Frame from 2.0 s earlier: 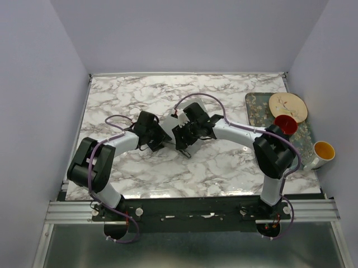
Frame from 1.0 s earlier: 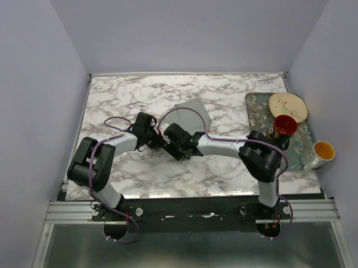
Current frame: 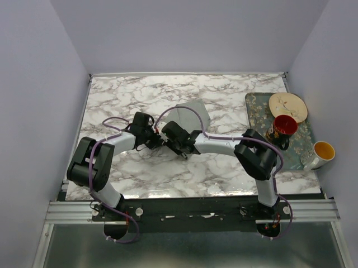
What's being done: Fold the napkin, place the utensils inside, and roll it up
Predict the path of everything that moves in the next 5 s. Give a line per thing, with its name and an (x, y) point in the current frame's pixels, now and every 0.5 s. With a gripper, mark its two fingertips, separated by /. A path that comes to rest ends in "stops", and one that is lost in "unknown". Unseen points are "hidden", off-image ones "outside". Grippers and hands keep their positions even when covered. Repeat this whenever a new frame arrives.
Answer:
robot's left gripper: (164, 142)/(164, 142) (158, 134)/(164, 130) (161, 144)/(167, 141) (166, 147)/(171, 143) (170, 144)/(171, 143) (164, 141)/(167, 139) (168, 137)/(168, 137) (169, 143)/(169, 143) (166, 146)/(166, 146) (160, 143)/(160, 143) (156, 138)/(157, 138)
robot's right gripper: (175, 147)/(175, 147) (176, 148)/(176, 148) (176, 149)/(176, 149) (177, 149)/(177, 149) (177, 149)/(177, 149) (170, 155)/(180, 147) (176, 147)/(184, 143) (179, 150)/(179, 150) (179, 154)/(179, 154) (183, 156)/(183, 156) (174, 155)/(181, 148)

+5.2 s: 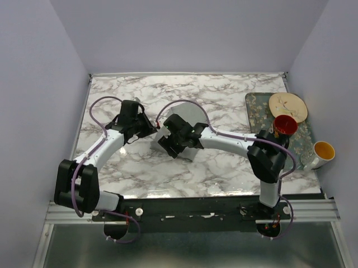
robot's left gripper: (155, 131)/(156, 130) (145, 133)/(146, 133) (146, 137)/(146, 137) (146, 144)/(150, 141) (148, 149)/(153, 145) (159, 156)/(164, 153) (162, 153)/(168, 150) (162, 152)/(171, 144) (159, 155)/(168, 144) (161, 151)/(167, 143) (164, 147)/(164, 147)
robot's right gripper: (170, 153)/(177, 144) (175, 157)/(179, 151) (176, 155)/(179, 151) (174, 154)/(174, 154) (172, 152)/(172, 152) (173, 156)/(173, 156) (174, 155)/(174, 155) stops

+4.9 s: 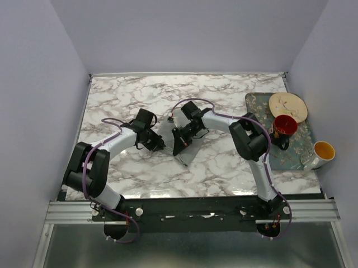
grey cloth napkin: (182, 137) (182, 136) (183, 133) (182, 131) (182, 130) (182, 129) stops
robot's left gripper: (163, 148)/(164, 146) (164, 146)/(164, 146) (164, 145)/(164, 145) (163, 144)/(163, 144) (163, 142)/(163, 142) (164, 139)/(164, 139) (164, 139)/(164, 139) (164, 137)/(167, 135) (164, 129)/(170, 125) (171, 134)/(171, 134) (172, 139)/(172, 139)
robot's right gripper: (174, 154)/(174, 154) (174, 148)/(177, 145) (176, 165)/(183, 154) (178, 155)/(182, 149) (179, 153)/(179, 153) (179, 149)/(179, 149) (179, 149)/(179, 149) (181, 147)/(181, 147) stops

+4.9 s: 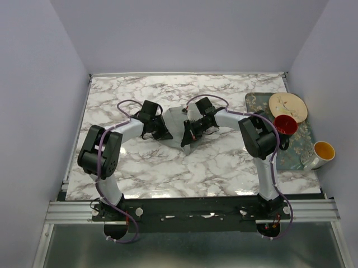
grey cloth napkin: (181, 128) (183, 126) (184, 125) (186, 125) (186, 125) (186, 125) (186, 125) (186, 124) (187, 125) (188, 129) (189, 132)
robot's left gripper: (172, 137)/(172, 137) (172, 138)/(172, 138) (173, 137)/(173, 137) (173, 137)/(173, 137) (173, 137)/(173, 137) (173, 137)/(173, 137) (173, 137)/(173, 137) (172, 136)/(172, 136) (168, 133)/(169, 132) (154, 129)/(161, 123) (163, 147)/(171, 141)
robot's right gripper: (182, 146)/(182, 146) (183, 141)/(189, 138) (176, 149)/(184, 138) (174, 146)/(179, 137) (173, 145)/(178, 136) (171, 145)/(175, 139) (175, 146)/(179, 140) (175, 145)/(179, 139) (175, 141)/(175, 140) (174, 145)/(174, 144) (174, 150)/(174, 150)

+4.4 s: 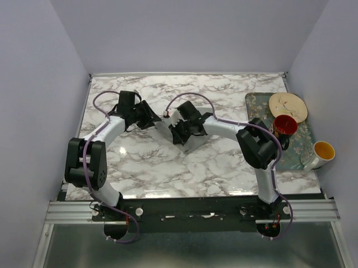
grey cloth napkin: (187, 128) (188, 132) (190, 135) (190, 138) (191, 138) (190, 138) (190, 138) (191, 137) (191, 136) (190, 136) (187, 137)
robot's left gripper: (155, 124)/(160, 119) (164, 144)/(172, 138) (165, 146)/(169, 142) (167, 143)/(169, 142) (167, 143)/(168, 142) (167, 143)/(168, 142) (167, 142)/(167, 142) (167, 143)/(167, 143) (167, 143)/(167, 143) stops
robot's right gripper: (174, 143)/(174, 143) (173, 150)/(173, 150) (174, 150)/(174, 150) (174, 150)/(174, 149) (179, 146)/(183, 143) (185, 156)/(185, 156) (184, 155)/(187, 153) (174, 155)/(180, 149) (173, 154)/(180, 148) (175, 152)/(179, 149) (175, 152)/(175, 152)

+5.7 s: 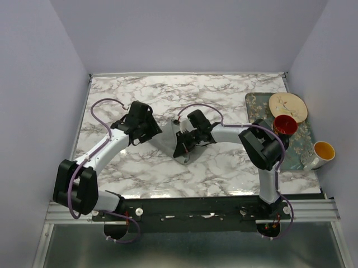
grey cloth napkin: (180, 141) (180, 142) (179, 142) (180, 142) (182, 142) (182, 142) (183, 143) (188, 144) stops
robot's left gripper: (151, 137)/(160, 131) (161, 134)/(161, 134) (156, 138)/(156, 138) (163, 140)/(168, 140) (159, 159)/(168, 152) (160, 156)/(166, 148) (165, 149)/(166, 147) (167, 152)/(168, 150) (166, 155)/(168, 153) stops
robot's right gripper: (175, 156)/(175, 156) (176, 158)/(176, 158) (176, 158)/(176, 158) (176, 158)/(176, 158) (176, 158)/(176, 158) (176, 158)/(176, 158) (176, 159)/(176, 159) (177, 159)/(184, 153) (175, 162)/(178, 158) (173, 166)/(179, 158) (173, 161)/(173, 161)

